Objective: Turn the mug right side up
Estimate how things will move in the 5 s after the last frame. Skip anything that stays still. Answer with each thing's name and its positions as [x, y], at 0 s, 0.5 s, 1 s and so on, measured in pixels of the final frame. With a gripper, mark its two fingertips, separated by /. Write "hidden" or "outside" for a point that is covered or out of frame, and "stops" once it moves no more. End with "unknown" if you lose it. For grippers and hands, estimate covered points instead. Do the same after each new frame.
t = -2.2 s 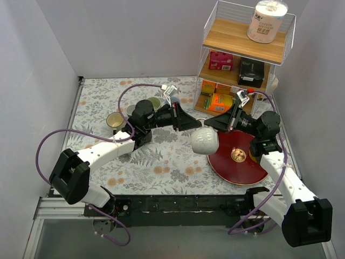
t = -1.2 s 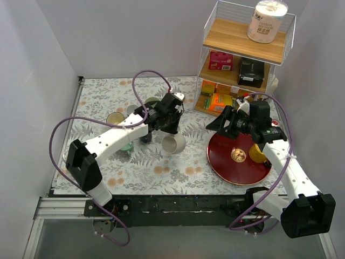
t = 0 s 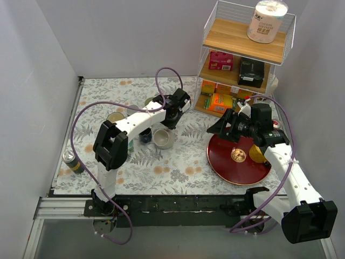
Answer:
yellow mug: [260, 152] [260, 152] [260, 152] [260, 152] [260, 151] [258, 151] [250, 151] [245, 151] [243, 150] [241, 148] [242, 146]
robot's left gripper: [166, 126]/[169, 127] [168, 126]/[172, 128] [168, 118]/[182, 125] [176, 106]/[195, 113] [172, 125]/[189, 132] [168, 129]/[185, 136] [167, 131]/[184, 138] [167, 133]/[183, 141] [166, 136]/[182, 143] stops
robot's right gripper: [208, 130]/[217, 135] [207, 131]/[217, 136] [212, 133]/[225, 139] [247, 133]/[266, 140] [262, 138]/[279, 149] [256, 138]/[271, 148] [249, 139]/[261, 149] [245, 143]/[260, 151] [236, 146]/[251, 151] [239, 152]/[249, 158] [241, 154]/[243, 155]

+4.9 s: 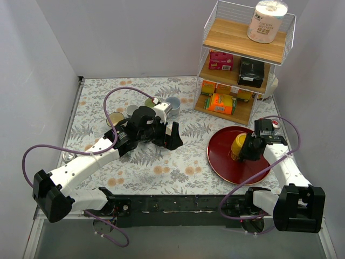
yellow mug: [241, 146] [241, 139] [229, 119] [215, 95] [211, 79] [208, 79] [209, 82] [194, 97] [190, 123] [187, 124] hidden
robot's left gripper: [167, 136]/[183, 143] [167, 137]/[183, 143] [180, 133]/[193, 138] [199, 117]/[207, 118] [198, 97]/[201, 97] [205, 96]/[205, 96] [205, 95]/[205, 95] [188, 108]/[190, 108] [185, 129]/[187, 129] [183, 130]/[185, 130] [182, 130]/[190, 131]
robot's right gripper: [240, 155]/[244, 157] [240, 154]/[241, 154] [225, 126]/[226, 127] [210, 103]/[210, 103] [209, 95]/[209, 95] [207, 96]/[207, 96] [206, 97]/[207, 96] [205, 118]/[215, 122] [216, 126]/[229, 132] [216, 128]/[230, 134] [216, 130]/[230, 136]

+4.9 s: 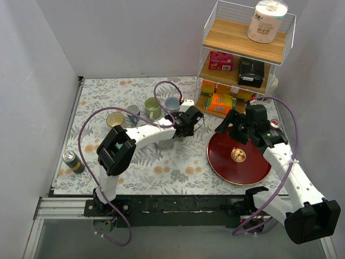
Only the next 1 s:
robot's left gripper: [182, 130]/[187, 131] [181, 126]/[200, 128] [166, 113]/[187, 114]
robot's right gripper: [216, 130]/[230, 136] [217, 129]/[231, 135] [231, 110]/[248, 115]

